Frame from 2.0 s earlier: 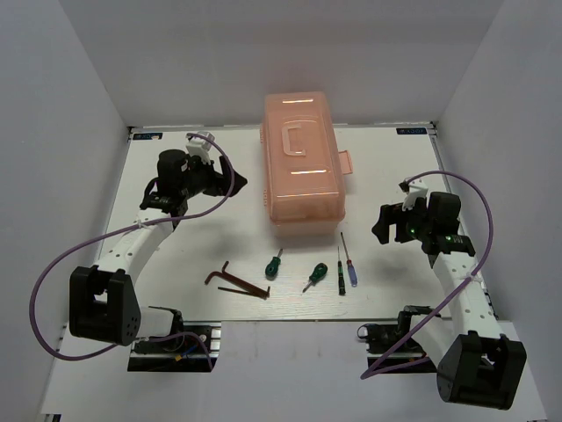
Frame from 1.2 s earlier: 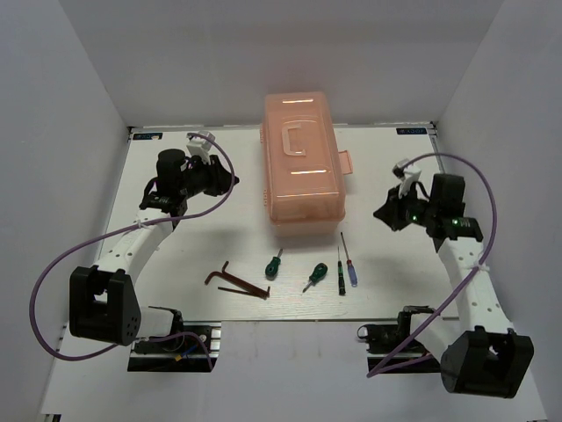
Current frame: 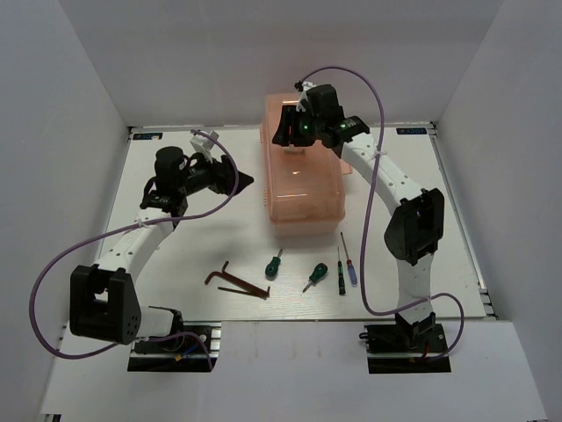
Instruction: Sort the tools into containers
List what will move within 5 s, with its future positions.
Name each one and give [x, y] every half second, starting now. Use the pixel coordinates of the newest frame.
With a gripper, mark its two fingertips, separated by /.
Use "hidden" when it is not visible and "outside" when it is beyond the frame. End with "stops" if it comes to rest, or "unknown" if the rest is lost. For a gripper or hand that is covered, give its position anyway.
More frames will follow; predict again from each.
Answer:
robot's left gripper: [235, 170]/[252, 178] [236, 171]/[253, 179] [241, 174]/[257, 182] [242, 171]/[257, 179] [250, 147]/[265, 156] [270, 148]/[285, 154] [282, 142]/[293, 146] [284, 140]/[293, 143] [288, 138]/[297, 140] stops
robot's right gripper: [274, 140]/[287, 140] [281, 136]/[294, 136] [276, 139]/[289, 140] [278, 138]/[289, 140] [280, 137]/[289, 140] [280, 137]/[289, 139] [281, 136]/[289, 139] [283, 135]/[290, 138] [286, 127]/[292, 130] [294, 129]/[301, 132] [294, 129]/[302, 133]

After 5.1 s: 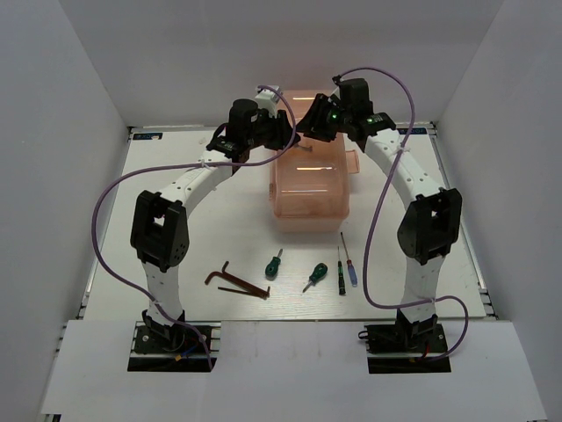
pink plastic toolbox: [310, 161] [311, 161] [312, 161] [312, 161] [312, 161] [312, 161] [312, 161] [309, 162] [307, 163] [307, 159] [303, 152]
robot's left gripper: [292, 137]/[300, 138] [293, 137]/[301, 139] [293, 137]/[303, 139] [293, 137]/[306, 140] [296, 140]/[309, 143] [296, 139]/[307, 141] [299, 133]/[309, 133] [299, 135]/[305, 134] [300, 135]/[305, 135] [298, 130]/[303, 130] [273, 117]/[277, 116]
robot's right gripper: [294, 130]/[303, 134] [291, 131]/[300, 136] [292, 130]/[298, 136] [293, 130]/[298, 136] [293, 128]/[297, 134] [301, 127]/[309, 133] [343, 136]/[355, 140] [353, 167]/[367, 173] [354, 175]/[355, 175] [355, 170]/[356, 171] [361, 164]/[362, 165]

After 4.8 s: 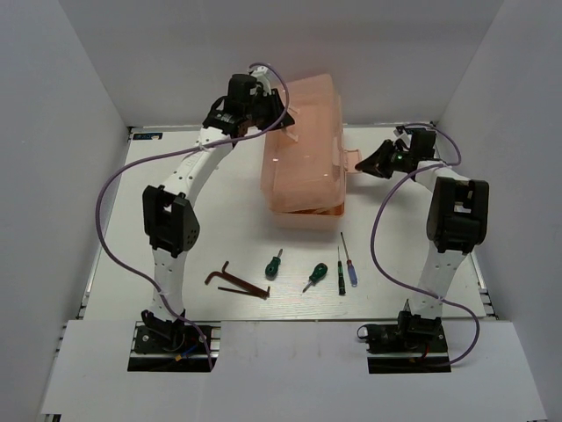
pink plastic toolbox: [306, 154] [300, 148] [295, 153] [296, 162] stops
blue-handled screwdriver: [350, 263] [350, 263] [350, 263] [350, 263] [350, 263] [350, 263] [350, 263] [350, 261] [352, 258] [360, 248] hidden
robot's left gripper: [286, 121]/[291, 121] [250, 121]/[254, 120] [227, 146]/[231, 145] [195, 169]/[213, 164] [178, 165]/[199, 158] [205, 191]/[205, 191] [208, 232]/[222, 231] [219, 238]/[235, 240] [252, 234]/[265, 241] [293, 255]/[301, 262] [322, 265]/[332, 271]
robot's right gripper: [358, 166]/[359, 167] [364, 161]/[364, 161] [372, 161]/[373, 162] [378, 161]/[379, 162] [375, 159]/[387, 169] [393, 191]/[393, 191] [353, 264]/[359, 260] [349, 274]/[359, 268] [355, 271]/[358, 269] [361, 248]/[364, 245] [359, 180]/[362, 178]

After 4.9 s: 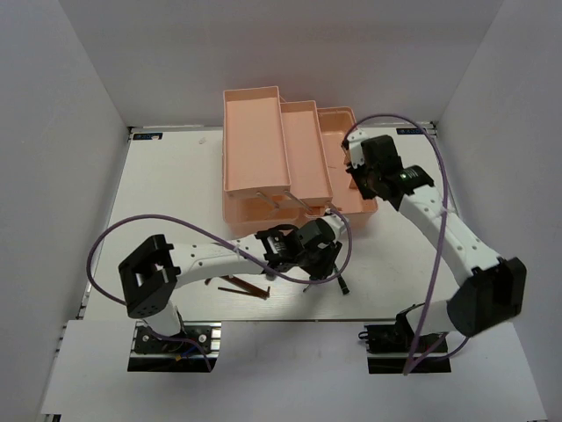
thin black-green screwdriver: [338, 273] [338, 273] [339, 273] [339, 273] hidden hidden hidden [339, 196] stops
robot's left gripper: [321, 263]/[331, 270] [337, 267]/[350, 272] [335, 281]/[347, 285] [340, 283]/[343, 284] [352, 271]/[355, 272] [360, 206]/[363, 207] [342, 180]/[353, 182] [340, 186]/[348, 189] [256, 243]/[276, 251] [253, 253]/[273, 261] [259, 257]/[278, 265]
robot's right gripper: [362, 188]/[366, 186] [349, 186]/[366, 182] [377, 199]/[393, 199] [381, 206]/[397, 208] [405, 208]/[405, 208] [407, 210]/[409, 210] [383, 215]/[398, 214] [361, 239]/[369, 230] [339, 279]/[334, 252] [326, 280]/[316, 259] [320, 273]/[314, 263]

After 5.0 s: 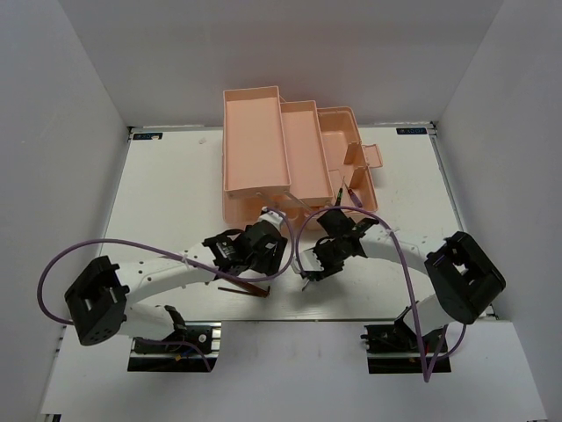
stubby green screwdriver: [314, 274] [327, 281] [318, 199] [310, 175] [307, 168] hidden hidden hidden hidden [307, 165] [307, 165]
robot's left gripper: [258, 256]/[277, 264] [264, 265]/[283, 273] [268, 263]/[282, 269] [270, 264]/[280, 268] [275, 264]/[285, 269] [313, 235]/[322, 242] [333, 161]/[344, 166] [311, 168]/[322, 172] [305, 164]/[325, 173] [255, 189]/[272, 197] [192, 248]/[211, 244]
robot's right gripper: [319, 273]/[314, 263] [334, 278]/[328, 267] [333, 205]/[337, 192] [310, 164]/[319, 154] [320, 175]/[333, 163] [387, 181]/[387, 181] [381, 217]/[389, 215] [361, 227]/[381, 218] [358, 230]/[363, 226] [322, 256]/[323, 253] [259, 270]/[260, 266]

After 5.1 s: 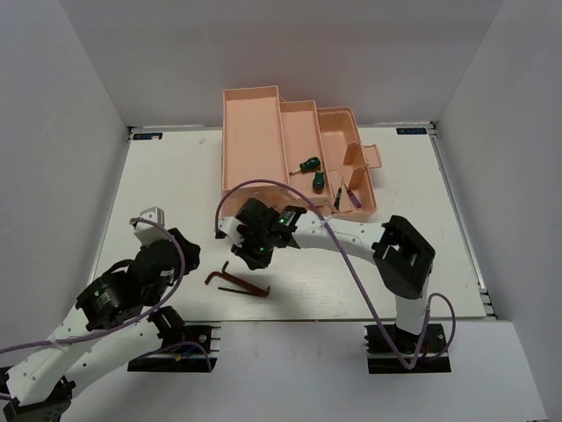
large brown hex key: [234, 282] [234, 282] [234, 282] [234, 282] [235, 282] [237, 280] [239, 280] [243, 276] [250, 271] [263, 274] [265, 274]
medium brown hex key: [242, 280] [242, 280] [242, 280] [242, 280] [243, 279] [245, 278] [247, 277] [252, 273] [260, 269] [271, 272] [272, 273]
robot's right gripper: [250, 268]/[251, 267] [235, 284]/[236, 280] [236, 284]/[238, 279] [235, 285]/[237, 277] [234, 286]/[236, 276] [236, 280]/[237, 272] [236, 277]/[237, 273] [242, 279]/[243, 275] [247, 269]/[248, 265] [262, 273]/[263, 269] [260, 274]/[262, 265]

